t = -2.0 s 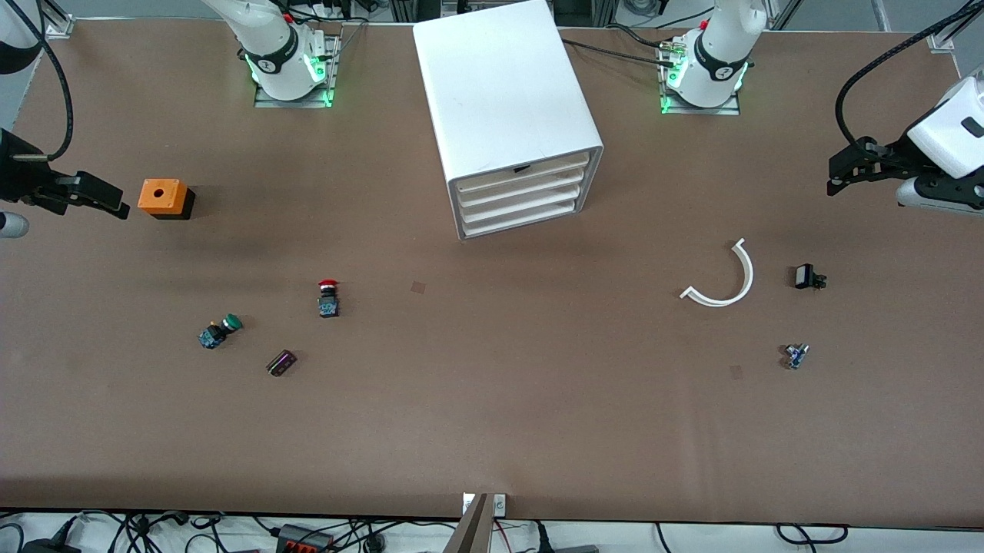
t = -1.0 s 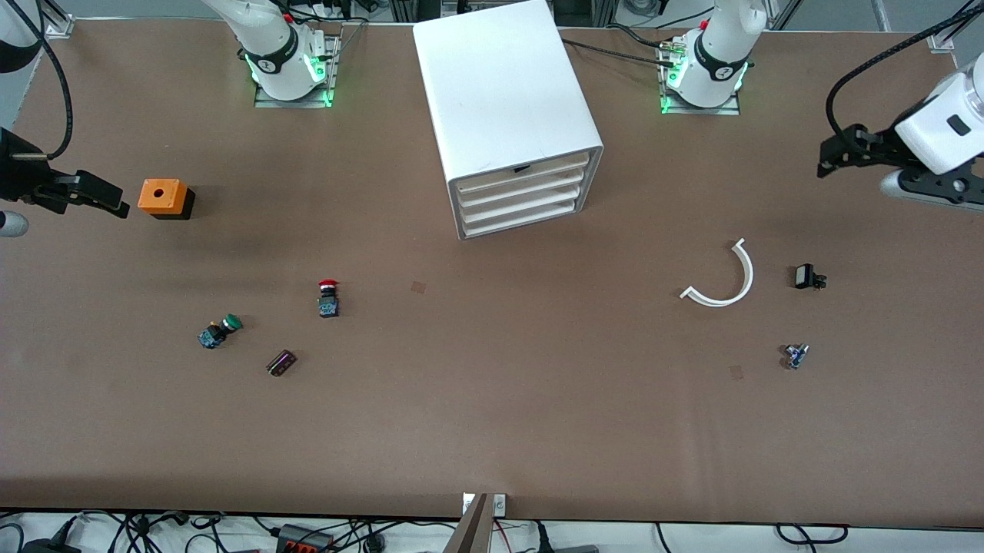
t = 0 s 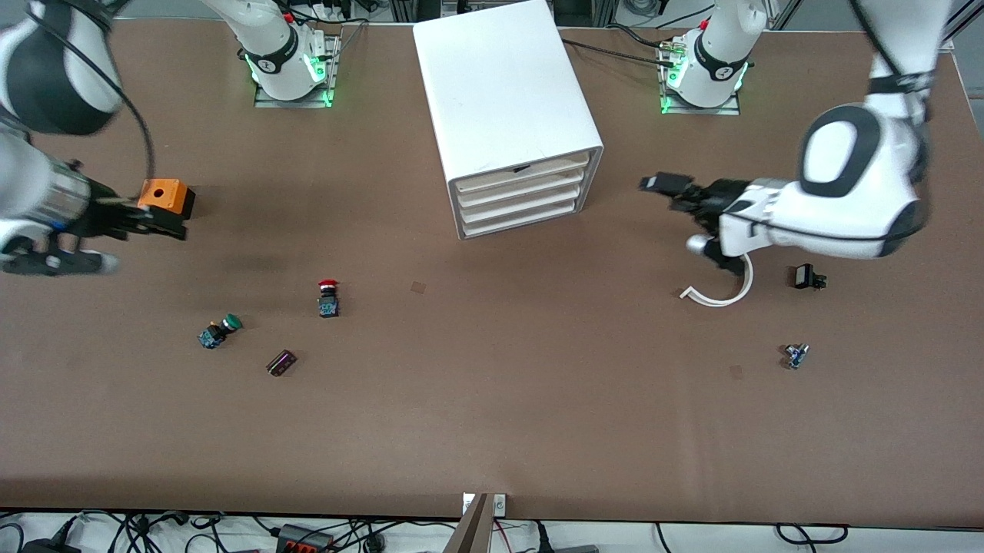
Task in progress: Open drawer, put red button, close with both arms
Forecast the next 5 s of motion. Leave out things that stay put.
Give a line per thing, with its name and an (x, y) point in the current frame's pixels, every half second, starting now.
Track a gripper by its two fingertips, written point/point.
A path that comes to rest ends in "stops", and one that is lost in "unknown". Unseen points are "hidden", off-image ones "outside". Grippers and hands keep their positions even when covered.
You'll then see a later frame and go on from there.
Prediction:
red push button: (329, 298) (329, 298) (329, 298) (329, 298) (329, 298) (328, 305) (326, 319) hidden hidden hidden hidden
white drawer: (507, 128) (507, 128) (507, 128) (507, 128) (507, 128) (511, 143) (518, 176) (521, 186) stops
robot's left gripper: (641, 184)/(669, 203) (571, 195)/(590, 215) (561, 187)/(565, 204) (554, 179)/(555, 194) (548, 181)/(548, 186) (548, 189)/(548, 192) (558, 228)/(559, 231) (598, 248)/(601, 264) (655, 252)/(668, 273) (693, 258)/(725, 273) (747, 270)/(792, 286)
robot's right gripper: (125, 234)/(179, 234) (245, 284)/(291, 277) (301, 300)/(342, 292) (306, 299)/(345, 292) (311, 300)/(342, 294) (317, 306)/(334, 303) (317, 334)/(337, 329) (421, 291)/(440, 280) (506, 253)/(524, 241) (513, 237)/(531, 228) (518, 222)/(535, 213)

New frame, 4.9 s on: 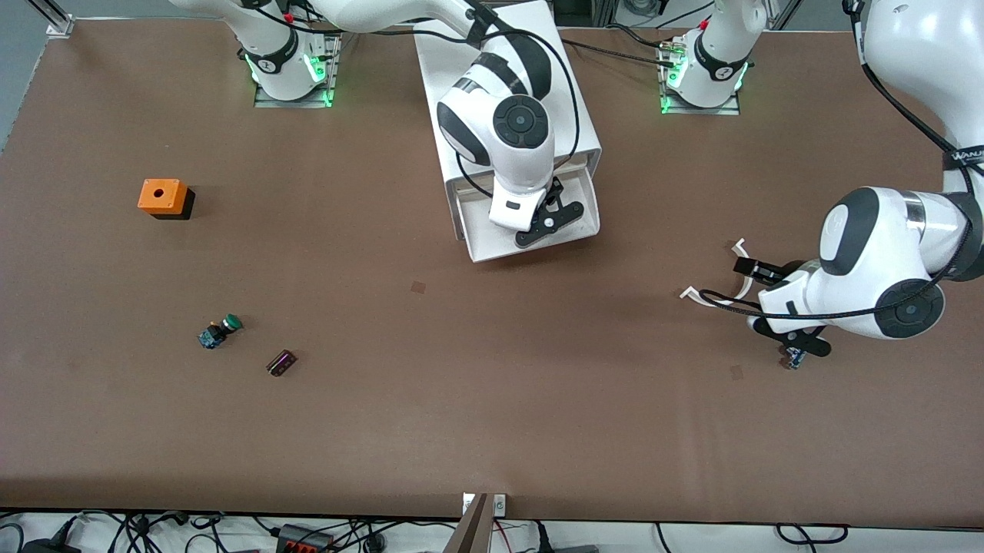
red push button: hidden (532, 217) (532, 217) (532, 217) (532, 217) (531, 213) (524, 188) (521, 175) hidden hidden hidden
white drawer: (521, 186) (521, 186) (521, 186) (521, 186) (521, 186) (520, 181) (514, 154) (509, 136) stops
robot's left gripper: (740, 267)/(784, 284) (754, 282)/(797, 294) (743, 285)/(787, 293) (654, 286)/(697, 282) (561, 285)/(601, 281) (519, 254)/(560, 249) (515, 223)/(555, 218) (513, 207)/(553, 201) (522, 209)/(562, 201) (608, 258)/(652, 249) (714, 252)/(770, 257)
robot's right gripper: (517, 224)/(534, 215) (506, 226)/(543, 209) (437, 269)/(488, 259) (303, 300)/(359, 300) (170, 310)/(228, 307) (95, 272)/(156, 273) (36, 239)/(98, 244) (59, 226)/(118, 230) (66, 200)/(125, 202) stops

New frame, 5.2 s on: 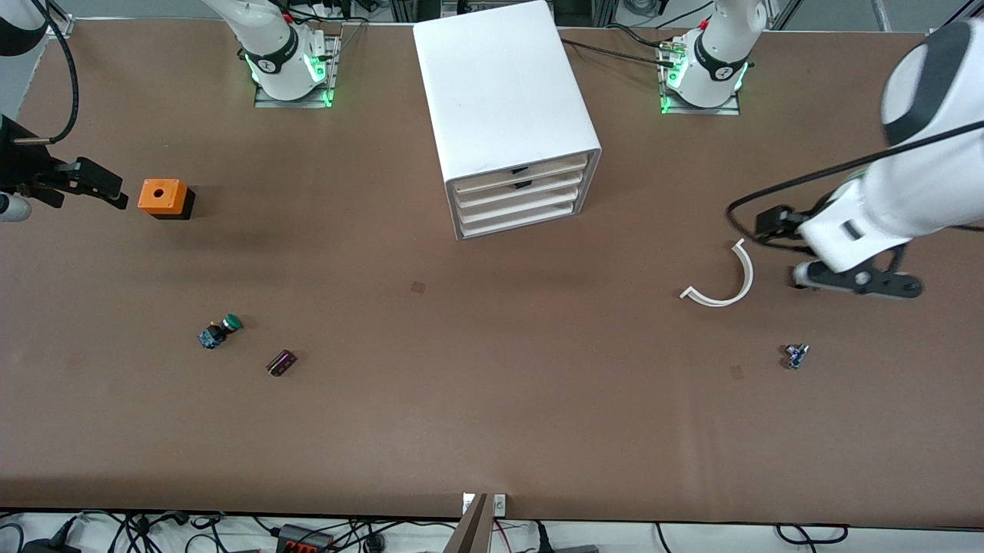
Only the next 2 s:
robot's left gripper: (760, 237)/(821, 246) (815, 185)/(878, 190) (815, 190)/(876, 191) (820, 189)/(881, 190) (820, 182)/(882, 185)

